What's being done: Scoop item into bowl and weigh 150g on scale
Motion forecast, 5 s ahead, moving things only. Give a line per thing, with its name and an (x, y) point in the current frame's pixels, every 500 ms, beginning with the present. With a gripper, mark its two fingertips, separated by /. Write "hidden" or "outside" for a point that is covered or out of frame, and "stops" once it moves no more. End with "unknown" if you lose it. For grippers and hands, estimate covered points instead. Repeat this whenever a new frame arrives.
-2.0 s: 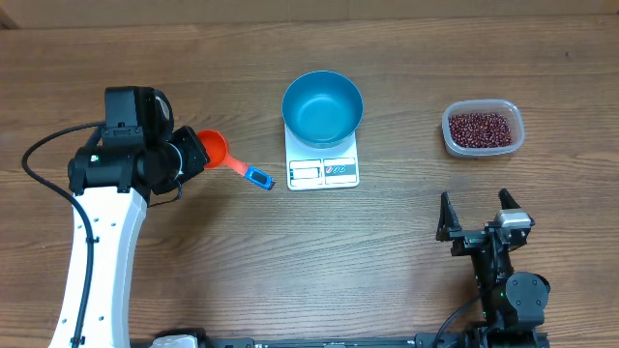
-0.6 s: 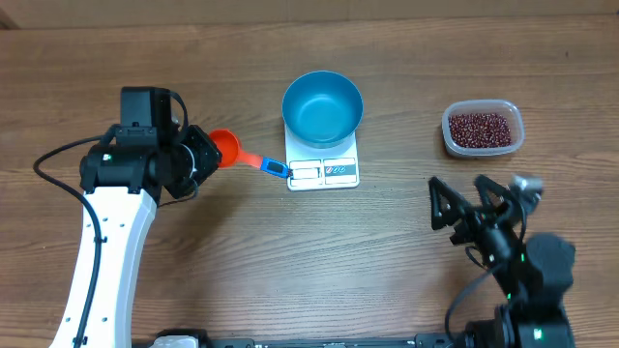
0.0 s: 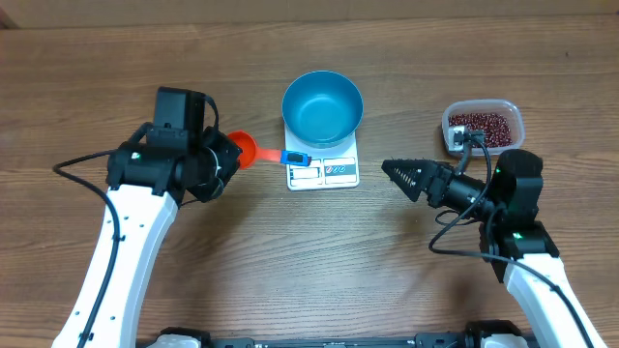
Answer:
orange scoop with blue handle: (261, 153) (294, 155) (322, 158) (345, 163) (358, 165) stops
robot's left gripper: (234, 164)/(234, 163) (269, 165)/(269, 165) (303, 170)/(303, 170) (325, 180)/(325, 179) (329, 175)/(330, 175) (333, 178)/(334, 178) (334, 178)/(334, 178) (313, 193)/(347, 157) (266, 171)/(311, 149) (238, 168)/(289, 178) (210, 162)/(262, 173)
robot's right gripper: (387, 164)/(404, 161) (382, 166)/(392, 167) (369, 168)/(380, 172) (371, 164)/(381, 168) (374, 165)/(379, 167) stops

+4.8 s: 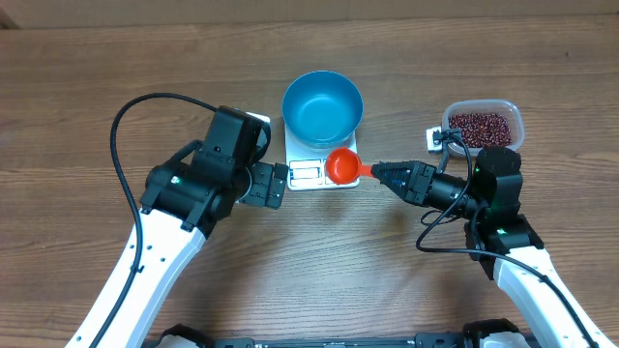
orange scoop with blue handle: (360, 169) (360, 169) (360, 169) (360, 169) (360, 169) (360, 169) (360, 168) (383, 152) (406, 135) (448, 130) (490, 126)
robot's left gripper: (224, 165)/(276, 178) (195, 162)/(246, 169) stops
robot's right gripper: (376, 167)/(376, 167) (376, 167)/(376, 167) (376, 167)/(376, 167) (376, 167)/(376, 167) (376, 167)/(376, 167) (376, 167)/(376, 167) (377, 166)/(377, 166) (395, 156)/(395, 156) (422, 134)/(422, 134) (461, 117)/(461, 117) (494, 124)/(494, 124)

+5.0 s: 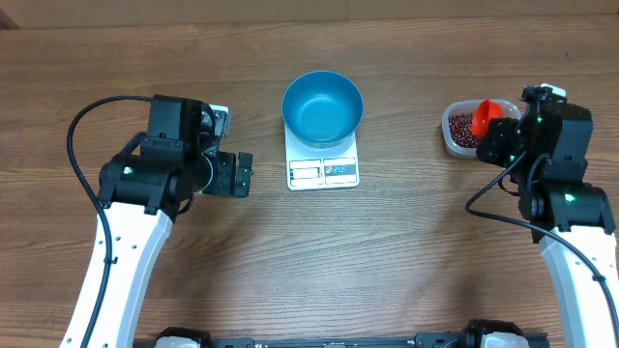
robot's left gripper: (197, 163)/(248, 170) (198, 151)/(250, 159) (228, 151)/(254, 155) (310, 170)/(310, 170) (337, 162)/(337, 162) (330, 167)/(330, 167) (329, 167)/(329, 167) (328, 171)/(328, 171) stops

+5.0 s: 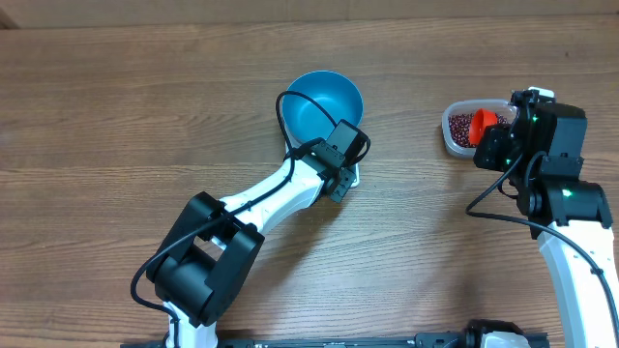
robot's left gripper: (329, 174)/(329, 174) (330, 170)/(330, 170) (329, 168)/(329, 168) (328, 169)/(328, 169) (325, 173)/(325, 173) (300, 150)/(341, 176) (282, 151)/(327, 177) (267, 155)/(316, 180) (264, 157)/(314, 181) (269, 161)/(317, 184) (278, 147)/(326, 168)

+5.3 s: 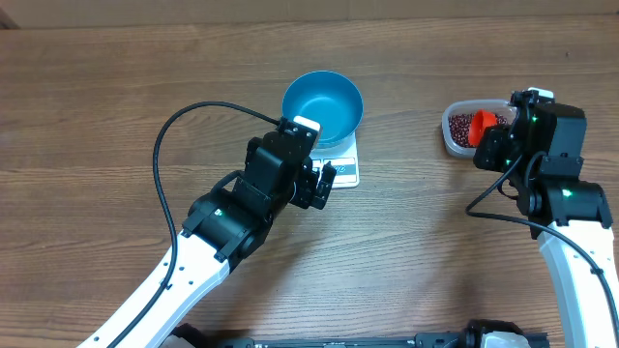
orange scoop with blue handle: (487, 133) (487, 132) (488, 131) (492, 125) (497, 119) (493, 126) (489, 130) (490, 130) (487, 131) (482, 131) (482, 133)
robot's right gripper: (489, 132)/(489, 132) (489, 131)/(489, 131) (489, 131)/(489, 131) (498, 118)/(498, 119) (495, 122)/(495, 122) (494, 130)/(494, 130) (484, 134)/(484, 134) (491, 135)/(491, 135) (481, 137)/(481, 137) (476, 137)/(476, 137) (480, 141)/(480, 141)

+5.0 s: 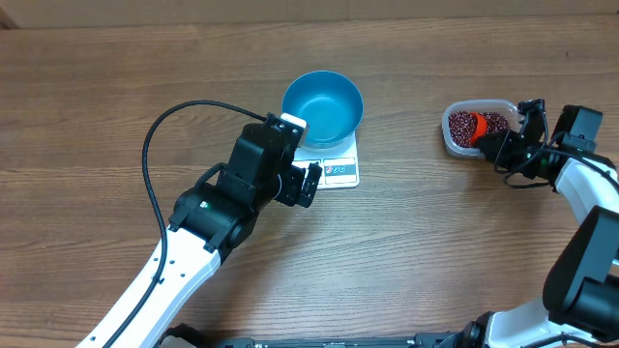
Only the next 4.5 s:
orange scoop with blue handle: (482, 133) (479, 133) (484, 130) (489, 126) (475, 120) (430, 111) (386, 104) (359, 100) (356, 96) (351, 93)
robot's right gripper: (480, 141)/(480, 141) (478, 140)/(478, 140) (502, 142)/(502, 142) (502, 136)/(502, 136) (491, 133)/(491, 133) (441, 121)/(441, 121) (393, 115)/(393, 115) (367, 107)/(367, 107) (369, 103)/(369, 103) (366, 102)/(366, 102)

